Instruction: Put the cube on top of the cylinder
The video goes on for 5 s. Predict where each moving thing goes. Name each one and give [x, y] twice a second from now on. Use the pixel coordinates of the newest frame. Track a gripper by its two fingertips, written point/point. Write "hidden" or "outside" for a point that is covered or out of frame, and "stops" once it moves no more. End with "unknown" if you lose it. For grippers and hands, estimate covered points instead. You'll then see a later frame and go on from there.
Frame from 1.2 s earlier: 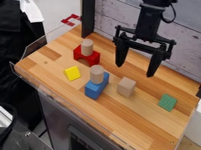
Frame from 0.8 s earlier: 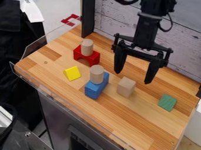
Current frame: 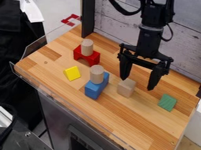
plain wooden cube: [126, 87] [126, 87] [127, 87] [128, 88] [130, 85] [120, 69] [103, 47] [89, 30] [85, 28] [83, 31] [82, 33]
black robot gripper: [123, 80]/[150, 90] [121, 80]/[146, 90] [120, 85]/[142, 94] [119, 90]/[137, 97] [119, 90]/[135, 96] [109, 74]/[126, 80] [93, 54]/[110, 58] [79, 37]/[96, 40] [75, 35]/[91, 39] [72, 38]/[88, 41] [72, 40]/[87, 43]

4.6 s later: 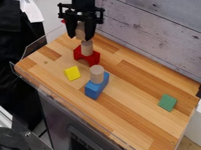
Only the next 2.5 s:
plain wooden cube: [82, 31] [82, 33] [83, 36] [83, 38] [85, 38] [86, 38]
black robot gripper: [72, 38]/[87, 41] [72, 40]/[87, 43] [72, 43]/[88, 45] [73, 45]/[88, 47] [71, 44]/[91, 46] [71, 34]/[94, 39]

